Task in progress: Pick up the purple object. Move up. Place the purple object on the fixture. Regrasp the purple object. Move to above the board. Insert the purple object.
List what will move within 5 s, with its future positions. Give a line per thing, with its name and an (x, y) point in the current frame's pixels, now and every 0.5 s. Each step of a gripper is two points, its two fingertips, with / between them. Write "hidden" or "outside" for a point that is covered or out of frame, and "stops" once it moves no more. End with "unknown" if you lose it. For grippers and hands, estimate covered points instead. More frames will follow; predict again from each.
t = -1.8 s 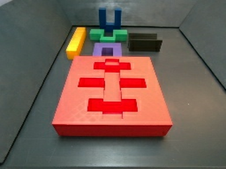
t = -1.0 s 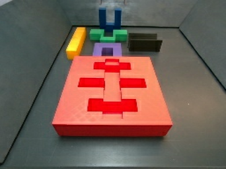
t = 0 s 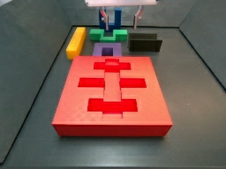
gripper: (134, 28)/(108, 29) (130, 40)/(105, 41) (128, 45)/(103, 46) (131, 48)/(105, 48) (134, 49)/(110, 50) (133, 54)/(109, 54) (132, 58)/(109, 58) (128, 59)/(105, 58) (121, 60)/(110, 59) (122, 60)/(112, 59) (123, 60)/(112, 59)

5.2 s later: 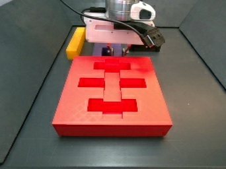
purple U-shaped block: (107, 52) (109, 45) (114, 37) (126, 25) (139, 12) (151, 3) (154, 6) (153, 16) (151, 24) (151, 30) (150, 31)
gripper: (123, 60)/(112, 60) (123, 49)/(112, 49) (131, 42)/(120, 42) (145, 24)/(133, 25) (160, 5)/(146, 6) outside outside (172, 11)/(160, 11) (169, 20)/(159, 20) (168, 27)/(158, 27) (167, 29)/(157, 29)

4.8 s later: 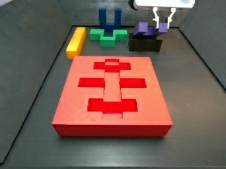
purple U-shaped block: (150, 30) (150, 33) (150, 34) (149, 34) (149, 35) stops
gripper: (167, 28)/(157, 28) (168, 29)/(157, 30) (167, 29)/(157, 30) (166, 30)/(156, 31) (170, 30)/(150, 31) (175, 17)/(152, 19) outside outside outside outside outside

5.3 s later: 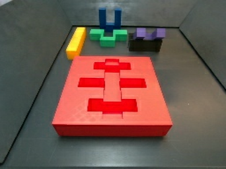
gripper: outside outside (179, 8)/(157, 5) (171, 18)/(149, 17) (168, 24)/(146, 24) (169, 26)/(146, 26) (170, 30)/(147, 29) (170, 33)/(147, 32) (170, 33)/(147, 32) (173, 34)/(149, 32) (173, 35)/(149, 32)

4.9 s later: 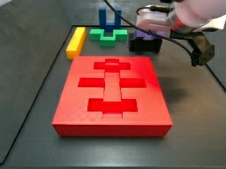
purple U-shaped block: (149, 36) (149, 36) (149, 36) (149, 35) (149, 35) (149, 34) (148, 34) (149, 35) (155, 12) hidden hidden
gripper: (173, 35)/(150, 32) (171, 34)/(149, 32) (169, 36)/(147, 35) (170, 35)/(148, 34) (170, 34)/(148, 33) (164, 33)/(154, 33) (163, 33)/(153, 33) (164, 34)/(154, 33) (170, 17)/(159, 17) outside outside

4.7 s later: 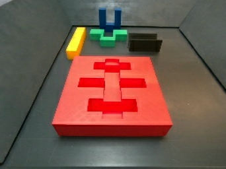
purple U-shaped block: hidden hidden (108, 0) (108, 1) (109, 2) (110, 4) (106, 22) (110, 51) (120, 64) (121, 73) (117, 85)
gripper: outside outside outside outside outside outside (143, 5)/(116, 6) (143, 36)/(118, 37) (158, 47)/(134, 48) (151, 65)/(128, 66) (148, 74)/(126, 74)

